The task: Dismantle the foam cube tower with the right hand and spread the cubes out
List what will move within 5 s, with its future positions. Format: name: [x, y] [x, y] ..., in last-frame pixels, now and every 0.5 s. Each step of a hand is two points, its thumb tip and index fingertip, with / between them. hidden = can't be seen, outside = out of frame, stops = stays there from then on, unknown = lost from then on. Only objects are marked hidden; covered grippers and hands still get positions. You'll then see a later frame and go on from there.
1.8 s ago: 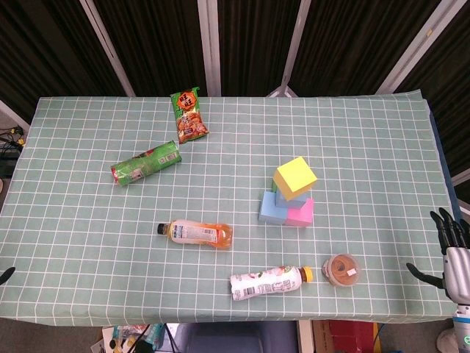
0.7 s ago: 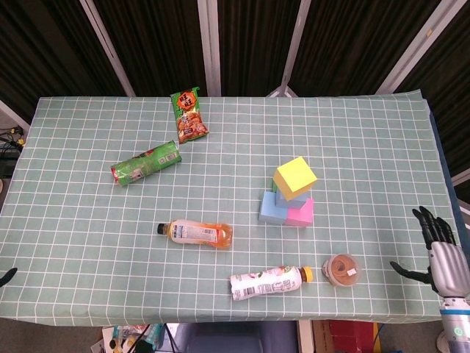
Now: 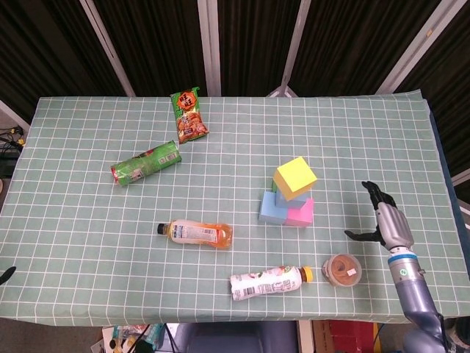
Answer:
yellow foam cube: [295, 178] [295, 178] [295, 178] [295, 178] [294, 176] [294, 176] [294, 177] [278, 170] [215, 153] [197, 152] [195, 153]
blue foam cube: [291, 193] [291, 193] [291, 193] [291, 193] [290, 192] [290, 192] [290, 192] [285, 187] [234, 183] [223, 183] [223, 184]
blue foam cube: [273, 208] [273, 208] [273, 208] [273, 208] [273, 207] [273, 207] [273, 207] [273, 206] [252, 202] [248, 201] [248, 201]
pink foam cube: [299, 212] [299, 212] [299, 212] [299, 212] [299, 210] [299, 209] [299, 209] [300, 205] [291, 195] [310, 200] [325, 207]
right robot hand: [345, 232]/[363, 182] [319, 235]/[331, 188] [310, 229]/[322, 185] [304, 229]/[315, 187] [297, 220]/[311, 185] [297, 224]/[307, 193] [295, 220]/[307, 193] [296, 216]/[305, 190] [288, 208]/[297, 180] [307, 213]/[315, 185] [320, 216]/[331, 181]

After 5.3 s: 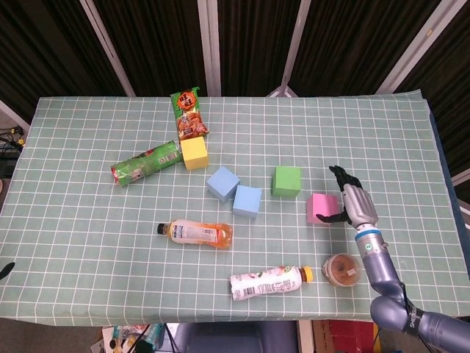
blue foam cube: [248, 201] [248, 201] [248, 201] [248, 201] [247, 203] [252, 199] [275, 191] [285, 206] [273, 218] stops
right robot hand: [317, 215]/[330, 168] [294, 225]/[299, 172] [259, 225]/[260, 174] [247, 219]/[247, 175] [245, 219]/[246, 180] [250, 214]/[253, 181] [271, 206]/[278, 173] [283, 222]/[289, 188] [274, 237]/[275, 196] [290, 232]/[290, 181] [330, 221]/[341, 169]

